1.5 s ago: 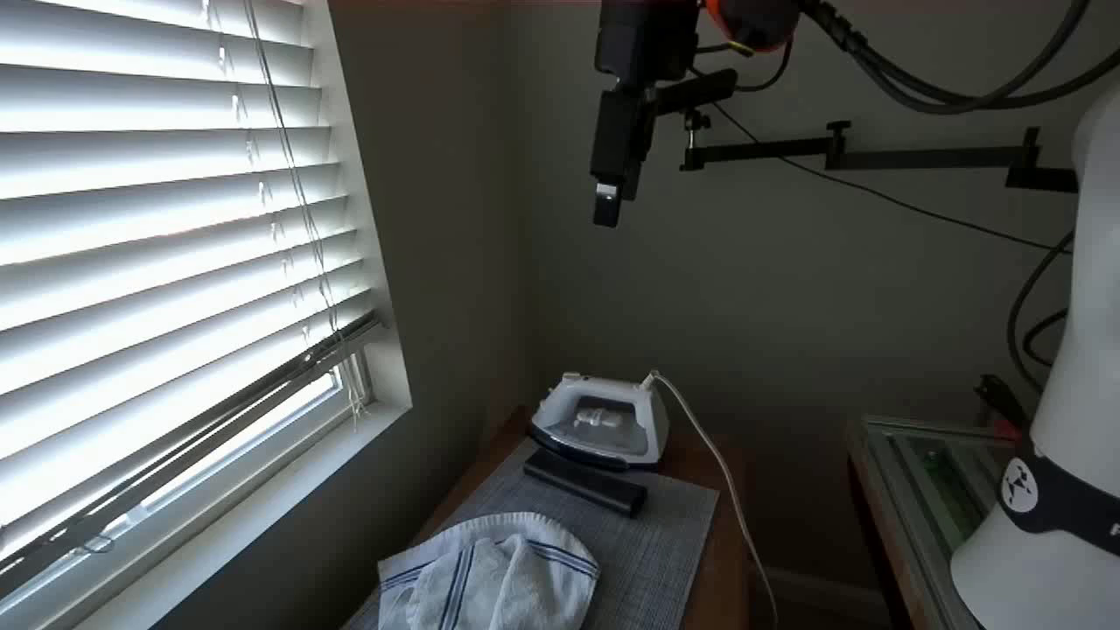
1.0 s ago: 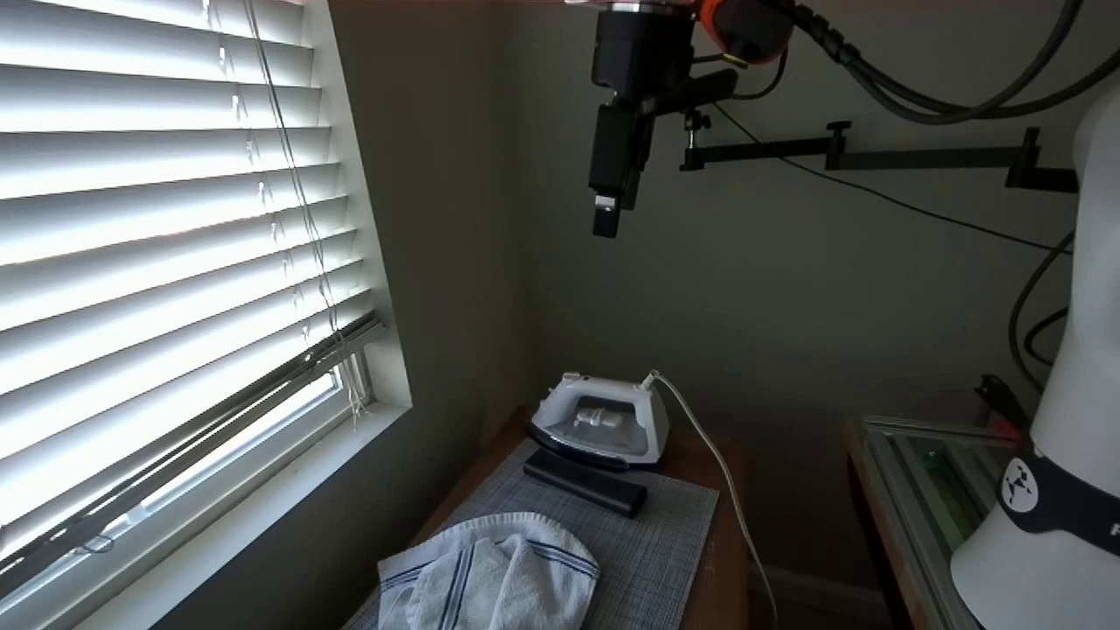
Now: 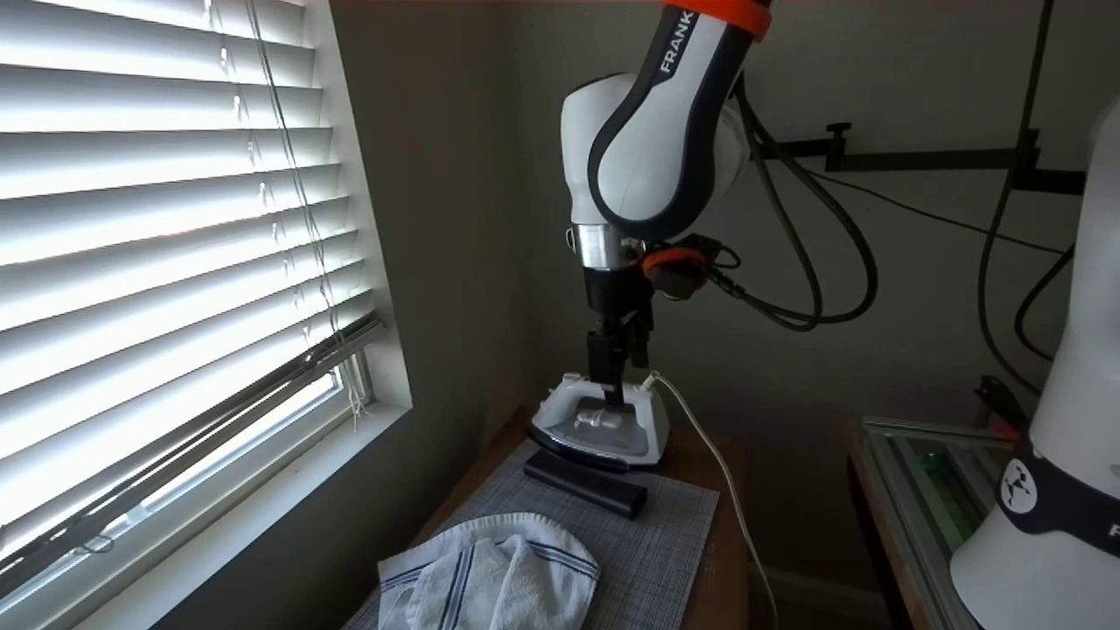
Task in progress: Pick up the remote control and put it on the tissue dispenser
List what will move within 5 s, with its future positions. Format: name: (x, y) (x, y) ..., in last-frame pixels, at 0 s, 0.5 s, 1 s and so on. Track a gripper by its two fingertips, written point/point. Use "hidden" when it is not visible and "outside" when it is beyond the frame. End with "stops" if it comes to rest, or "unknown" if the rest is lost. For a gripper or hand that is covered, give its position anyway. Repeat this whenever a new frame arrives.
black remote control: (585, 481) (585, 481) (585, 481) (585, 481) (585, 481) (585, 481) (585, 481) (577, 483) (569, 485) stops
gripper: (640, 366)/(616, 401) (636, 364)/(612, 399) (615, 403)/(588, 437) (615, 429)/(593, 468) (602, 444)/(577, 484) (599, 448)/(573, 489) (591, 452)/(564, 491) (595, 466)/(570, 504) (587, 484)/(570, 507) (573, 485)/(555, 506) (577, 481)/(560, 503)

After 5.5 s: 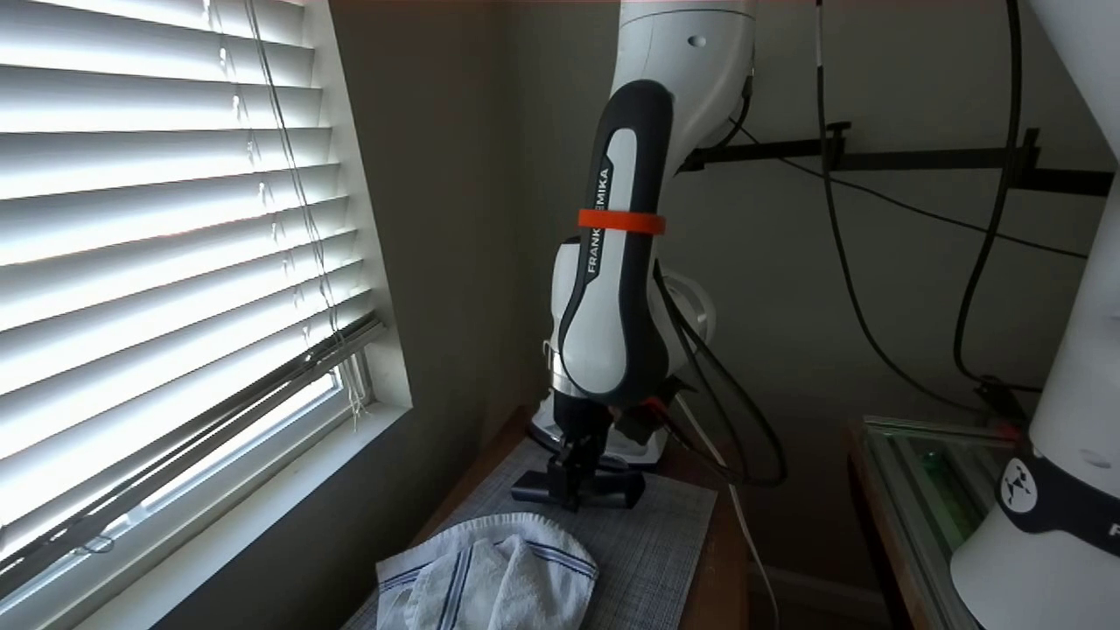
black remote control: (577, 488) (576, 510) (574, 515) (574, 515) (574, 515) (574, 515) (574, 514) (576, 509) stops
gripper: (587, 486)/(571, 509) (584, 495)/(563, 523) (590, 487)/(559, 521) (587, 492)/(548, 524) (594, 479)/(552, 507) (598, 478)/(557, 511) (592, 492)/(562, 519) (589, 498)/(566, 519) (586, 489)/(562, 510) (596, 488)/(572, 508) (599, 495)/(566, 525)

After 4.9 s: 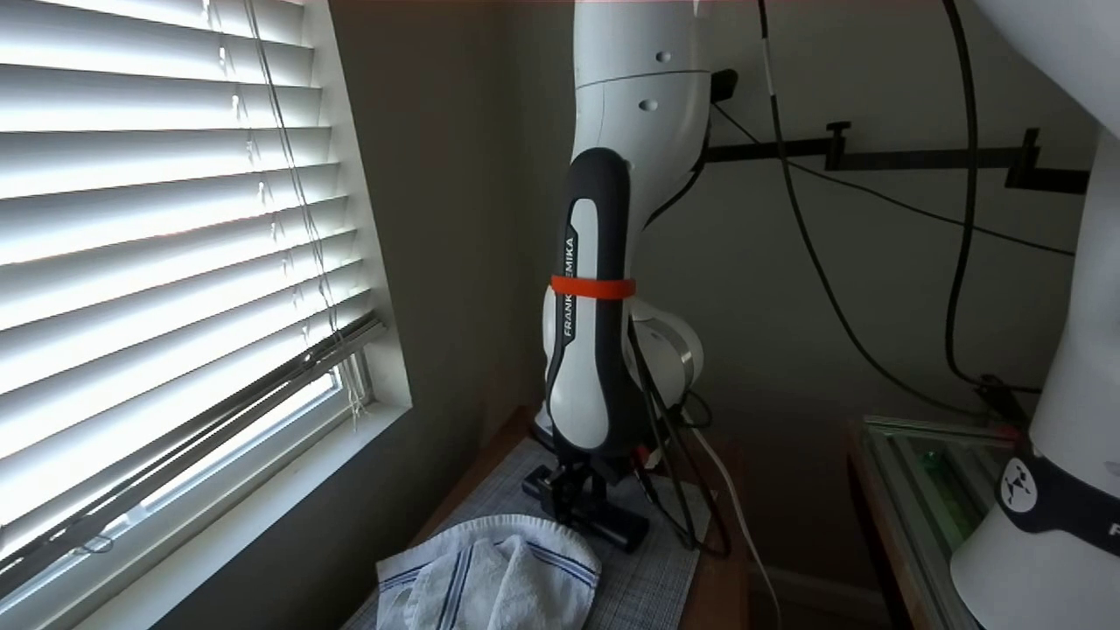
black remote control: (585, 508) (585, 508) (583, 509) (586, 498) (598, 482) (592, 507) (561, 558) (536, 608) hidden hidden hidden
gripper: (598, 496)/(568, 523) (595, 497)/(562, 526) (587, 501)/(565, 521) (585, 493)/(564, 516) (605, 469)/(587, 493) (592, 505)/(579, 538) (560, 542)/(545, 586) (531, 616)/outside outside outside outside

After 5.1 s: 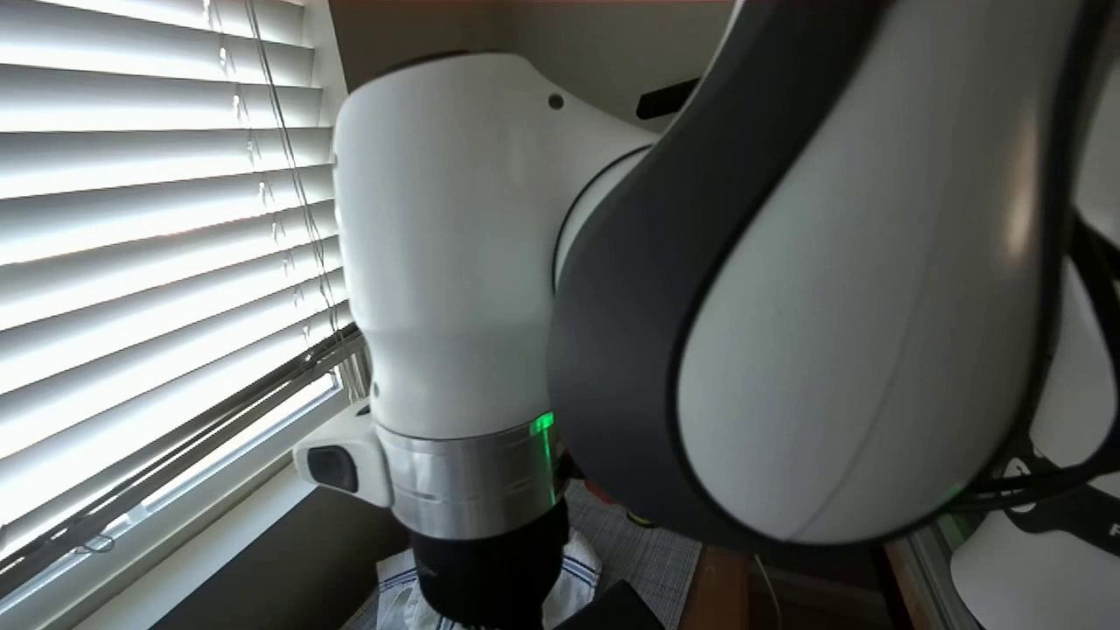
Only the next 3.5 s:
gripper: outside outside outside outside outside outside outside (439, 494)/(420, 590)

